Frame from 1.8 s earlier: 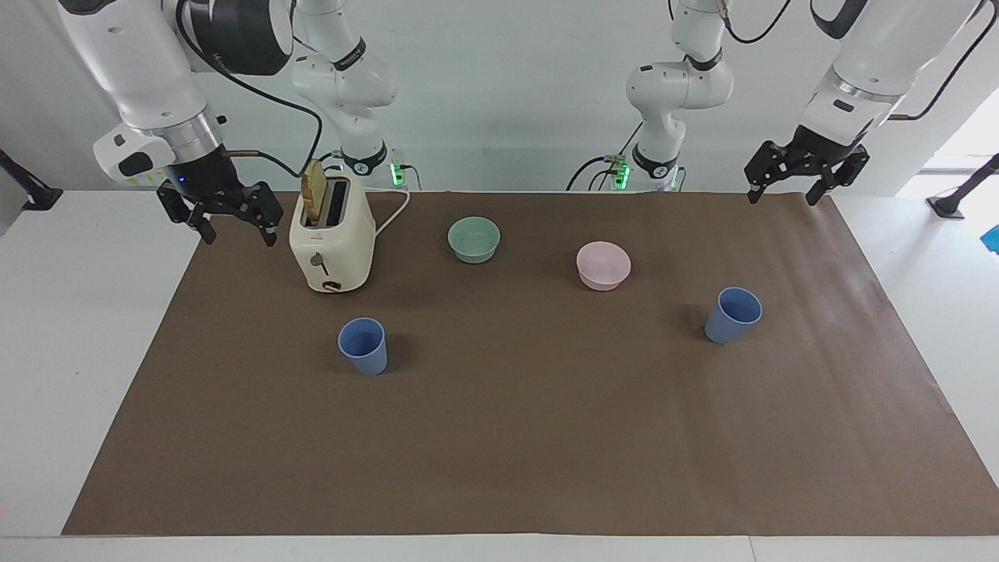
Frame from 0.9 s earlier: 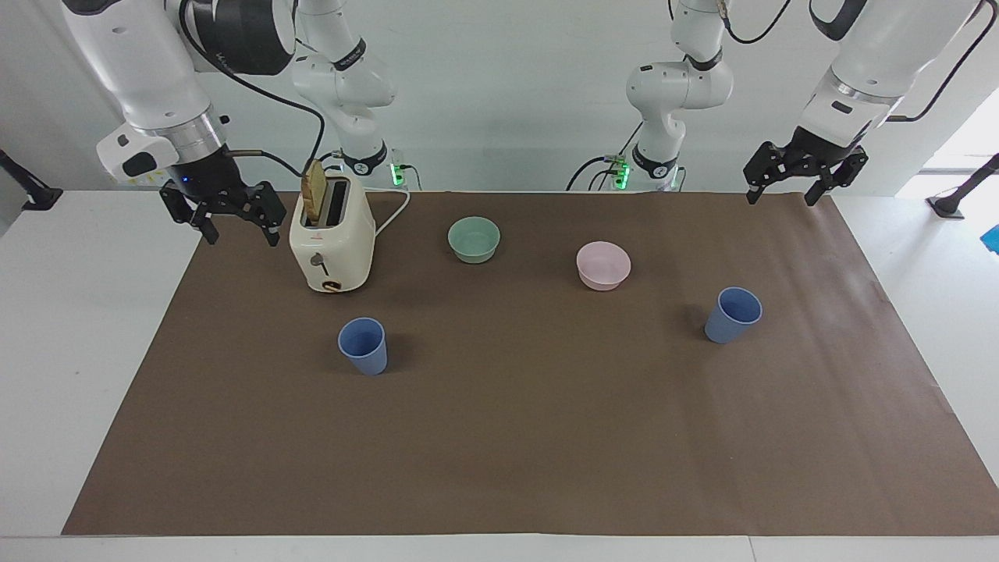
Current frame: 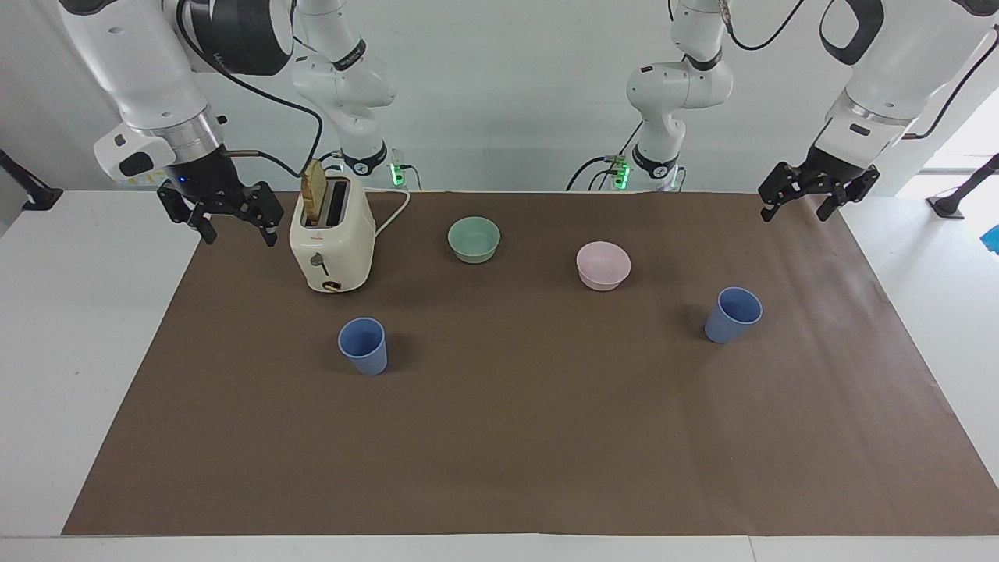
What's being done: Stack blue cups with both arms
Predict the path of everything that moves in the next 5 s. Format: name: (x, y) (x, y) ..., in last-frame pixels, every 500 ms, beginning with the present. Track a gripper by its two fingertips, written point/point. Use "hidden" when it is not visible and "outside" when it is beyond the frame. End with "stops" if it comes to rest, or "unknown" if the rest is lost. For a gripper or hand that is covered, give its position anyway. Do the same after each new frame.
blue cup: (732, 315) (732, 315) (732, 315) (732, 315) (734, 316) (740, 318) (699, 318) (616, 321) (553, 325) (534, 324) (530, 324)
robot's left gripper: (770, 219)/(822, 217) (786, 262)/(834, 257) (767, 293)/(809, 286) (748, 310)/(787, 302) (750, 310)/(770, 306) (765, 311)/(767, 310) (725, 311)/(727, 310) (628, 310)/(630, 310) (565, 316)/(567, 315) (551, 315)/(553, 315) (547, 317)/(549, 316)

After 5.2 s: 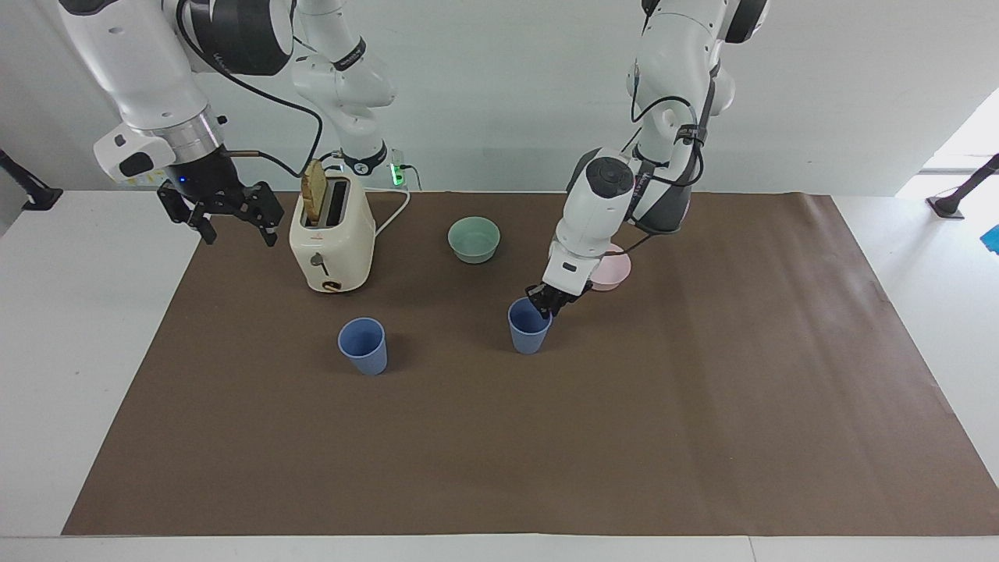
blue cup: (364, 345) (364, 345) (364, 345) (364, 345) (364, 345) (364, 345) (362, 346) (364, 350) (419, 327) (476, 310) (520, 294)
robot's left gripper: (545, 318)/(553, 316) (559, 319)/(598, 309) (649, 296)/(695, 290) (709, 268)/(758, 266) (728, 236)/(780, 235) (750, 199)/(805, 197) (752, 192)/(807, 191) stops
robot's right gripper: (214, 240)/(270, 243) (218, 243)/(275, 245) (240, 284)/(294, 284) (293, 326)/(342, 323) (304, 338)/(351, 334) (320, 350)/(366, 342) (334, 353)/(347, 350) (338, 355)/(341, 355) (381, 330)/(383, 330) (455, 311)/(458, 310) (495, 296)/(497, 296)

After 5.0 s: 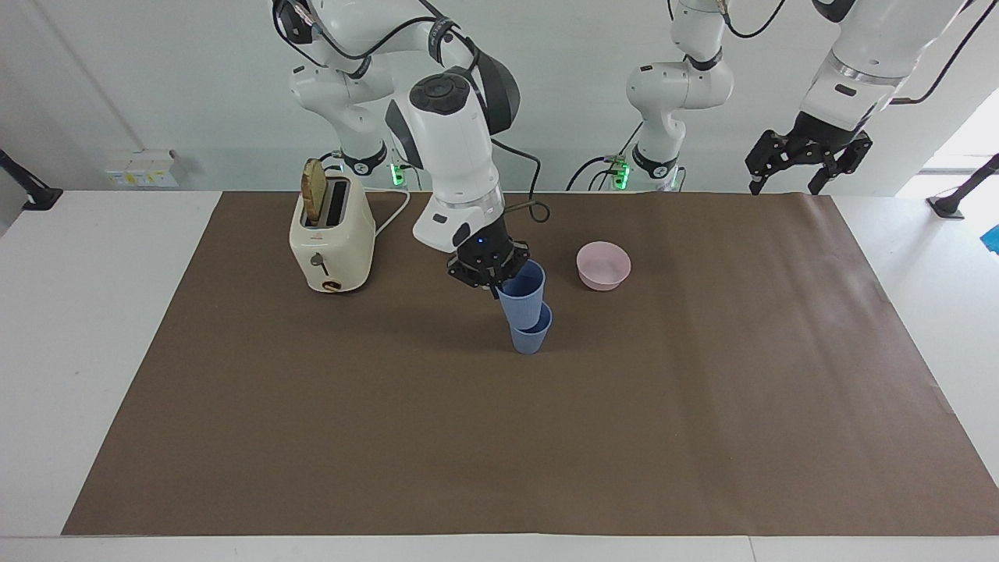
blue cup: (521, 293) (529, 289) (528, 293) (526, 298) (529, 311) stops
robot's right gripper: (496, 295)/(499, 295) (505, 289)/(507, 289) (504, 295)/(506, 295) (503, 299)/(506, 298) (507, 315)/(509, 314) (495, 319)/(519, 313) (472, 322)/(518, 311) (390, 313)/(441, 309) (309, 303)/(364, 305) (237, 296)/(290, 303) (210, 258)/(266, 267)

